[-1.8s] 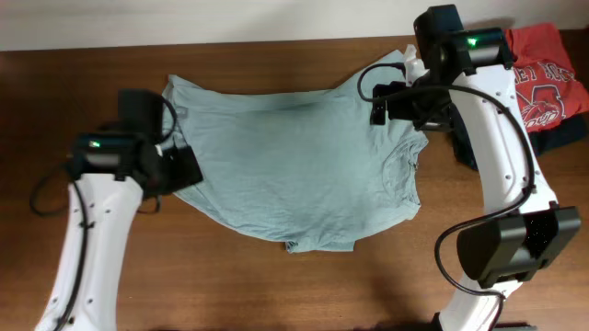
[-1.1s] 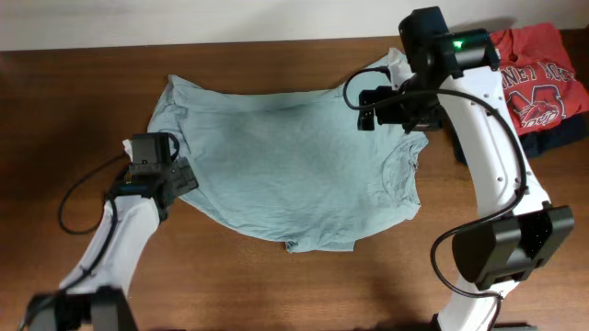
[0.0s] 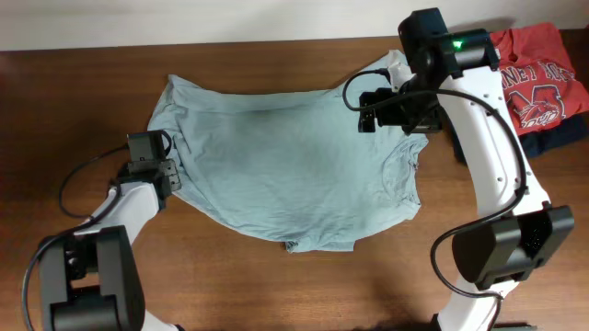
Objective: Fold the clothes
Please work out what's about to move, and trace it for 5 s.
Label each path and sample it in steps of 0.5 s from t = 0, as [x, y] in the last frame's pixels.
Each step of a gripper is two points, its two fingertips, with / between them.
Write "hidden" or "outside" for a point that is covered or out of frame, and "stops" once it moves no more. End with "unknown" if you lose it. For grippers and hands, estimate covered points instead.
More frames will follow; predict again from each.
robot's left gripper: [136, 179]/[162, 172] [148, 178]/[157, 176] [144, 177]/[162, 175] [143, 161]/[172, 161] [149, 171]/[175, 174] [128, 176]/[154, 177] [146, 173]/[170, 174] [147, 161]/[175, 164] [146, 171]/[172, 174] [145, 169]/[171, 172] [150, 175]/[168, 177]

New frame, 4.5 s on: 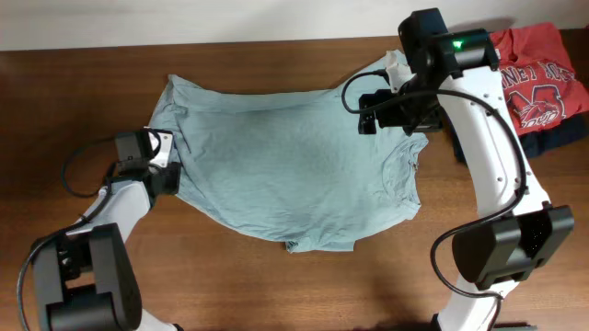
robot's left gripper: [145, 169]/[171, 172] [150, 175]/[168, 177] [158, 172]/[158, 172] [150, 153]/[150, 153] [150, 147]/[150, 147] [151, 144]/[151, 144] [151, 143]/[151, 143] [151, 143]/[151, 143] [151, 141]/[151, 141] [152, 141]/[152, 141] [129, 118]/[129, 118]
robot's right gripper: [359, 130]/[403, 129] [359, 130]/[403, 129] [360, 132]/[402, 131] [353, 149]/[397, 147] [337, 199]/[386, 190] [332, 247]/[374, 240] [332, 250]/[356, 244] [338, 252]/[361, 246] [342, 248]/[352, 246] [361, 247]/[361, 247] [410, 161]/[411, 161]

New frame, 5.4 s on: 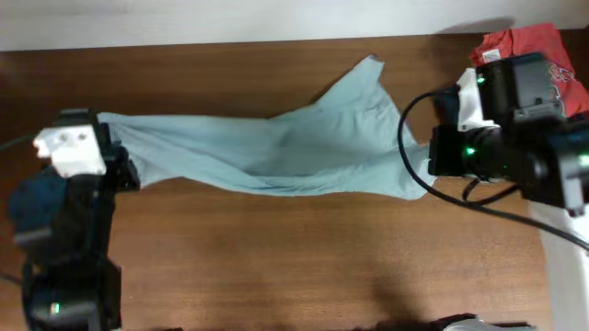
light blue t-shirt: [283, 145] [278, 164] [287, 177] [286, 158] [288, 83] [294, 46] [294, 95] [292, 119] [294, 138] [295, 142] [292, 134]
robot's left gripper: [106, 126]/[106, 126] [91, 130]/[91, 130] [40, 122]/[40, 122] [76, 52]/[76, 52] outside [122, 13]/[122, 13] [150, 113]/[150, 113] [155, 155]/[155, 155] [177, 173]/[177, 173] [181, 184]/[181, 184] [164, 168]/[164, 168]
robot's right gripper: [435, 149]/[435, 149] [476, 133]/[477, 133] [530, 123]/[531, 123] [473, 51]/[474, 51] outside outside [430, 83]/[430, 82] [421, 131]/[421, 131] [445, 170]/[445, 170] [429, 186]/[430, 186] [434, 158]/[434, 158]

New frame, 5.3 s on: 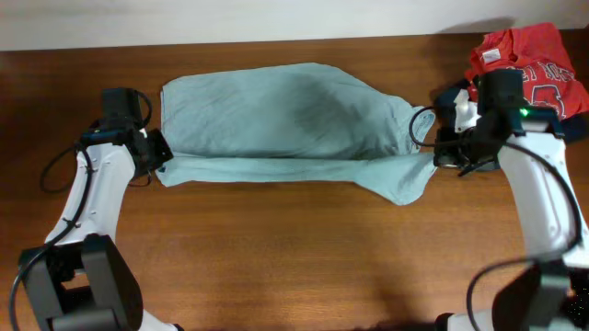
robot's left gripper: [151, 158]/[151, 158] [147, 139]/[147, 139] [153, 141]/[153, 141] [144, 156]/[171, 143] [147, 108]/[187, 100] [146, 56]/[189, 54] [160, 88]/[198, 87] [152, 82]/[190, 81] [160, 82]/[184, 82] [174, 84]/[176, 84] [180, 97]/[180, 97]
robot's right gripper: [437, 158]/[438, 158] [426, 149]/[427, 149] [421, 140]/[421, 140] [404, 138]/[433, 142] [412, 81]/[446, 82] [390, 65]/[425, 59] [389, 72]/[425, 66] [389, 78]/[425, 72] [389, 83]/[425, 77] [389, 84]/[425, 79] [389, 60]/[423, 55]

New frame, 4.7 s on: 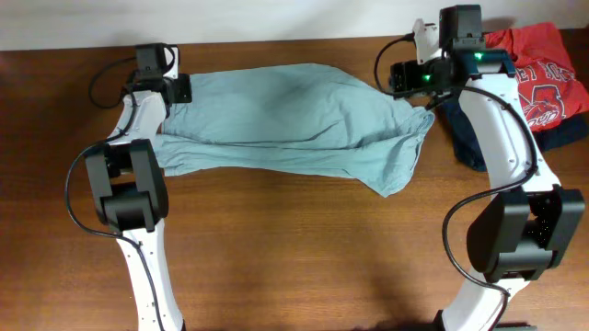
light blue t-shirt: [290, 125] [293, 127] [295, 129] [295, 129] [295, 129] [303, 126] [313, 123] [323, 123] [338, 135] stops
robot's left gripper: [176, 85]/[176, 85] [192, 98]/[193, 98] [206, 114]/[207, 114] [206, 115]/[206, 115] [206, 115]/[206, 115] [204, 107]/[204, 107] [182, 103]/[182, 103] [194, 98]/[194, 98] [216, 114]/[216, 114] [202, 123]/[221, 124] [183, 122]/[203, 119]
robot's right gripper: [390, 80]/[424, 75] [381, 66]/[413, 61] [347, 68]/[376, 65] [340, 79]/[367, 80] [343, 83]/[350, 84] [359, 72]/[360, 72] [387, 78]/[387, 78] [409, 87]/[409, 87] [421, 117]/[422, 117] [413, 124]/[441, 131] [403, 98]/[435, 104]

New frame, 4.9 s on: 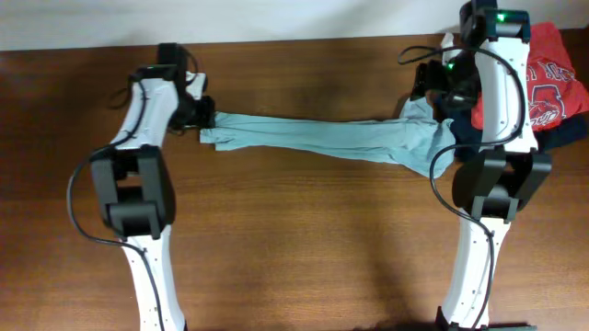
light blue t-shirt: [337, 138] [335, 138] [335, 138] [338, 138] [342, 138] [313, 136] [284, 134] [301, 133] [314, 133] [318, 134] [319, 136]
robot's left gripper: [190, 123]/[211, 122] [160, 114]/[180, 109] [190, 112]/[212, 108] [199, 131]/[221, 127] [238, 132]/[238, 132] [208, 130]/[209, 130] [158, 112]/[158, 112] [218, 95]/[218, 95] [283, 107]/[283, 107] [293, 123]/[314, 133] [280, 118]/[314, 131]
robot's right gripper: [409, 98]/[441, 105] [357, 108]/[388, 109] [361, 111]/[389, 111] [380, 107]/[408, 110] [386, 108]/[412, 111] [406, 98]/[432, 103] [407, 96]/[434, 102] [407, 96]/[433, 102] [407, 96]/[433, 101] [420, 95]/[446, 102] [404, 102]/[434, 111]

